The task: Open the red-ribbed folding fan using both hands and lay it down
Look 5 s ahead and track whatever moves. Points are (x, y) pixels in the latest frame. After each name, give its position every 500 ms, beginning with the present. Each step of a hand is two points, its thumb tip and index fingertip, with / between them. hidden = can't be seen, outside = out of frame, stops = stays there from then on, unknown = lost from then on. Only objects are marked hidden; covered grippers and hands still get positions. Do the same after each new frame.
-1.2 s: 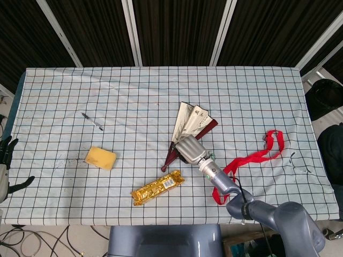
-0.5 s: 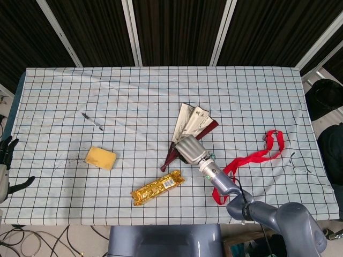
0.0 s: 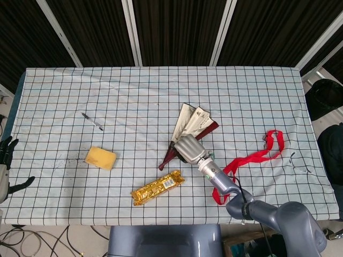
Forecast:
red-ribbed folding fan: (190, 130) (175, 127) (161, 127) (155, 125) (154, 119) (149, 111) (140, 106) (133, 106) (130, 109) (137, 107) (157, 106)
left robot hand: (34, 177)/(18, 140) (46, 170)/(32, 132) (68, 155)/(61, 120) (89, 145)/(88, 117) (103, 142)/(102, 119) (111, 136)/(109, 115) (117, 127)/(115, 109) (123, 123)/(119, 106) (124, 117)/(119, 96) (114, 114)/(113, 109) (110, 111)/(110, 107)
right robot hand: (175, 150)/(172, 145) (165, 141)/(163, 136) (158, 132)/(156, 127) (152, 123)/(148, 118) (148, 112)/(146, 106) (146, 104)/(144, 98) (138, 102)/(137, 96) (132, 103)/(130, 98) (128, 107)/(127, 102) (152, 105)/(151, 100) (179, 105)/(179, 100)

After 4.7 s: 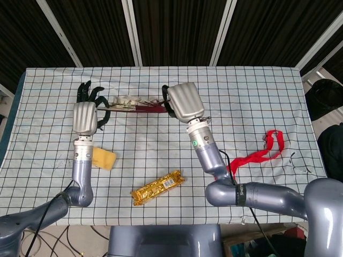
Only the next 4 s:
red-ribbed folding fan: (141, 105) (171, 106) (187, 109) (192, 115) (195, 122) (200, 130) (197, 139) stops
left robot hand: (108, 111)/(108, 107) (112, 111)/(112, 107) (119, 112)/(118, 109) (121, 122)/(120, 119) (119, 132)/(118, 129) (118, 133)/(116, 131) (117, 137)/(115, 134) (99, 146)/(97, 122) (53, 165)/(44, 130)
right robot hand: (166, 104)/(166, 100) (191, 105)/(191, 100) (208, 108)/(208, 104) (216, 119)/(216, 115) (220, 130)/(220, 126) (224, 143)/(223, 136) (229, 161)/(227, 125) (246, 162)/(245, 125) (277, 176)/(283, 137)

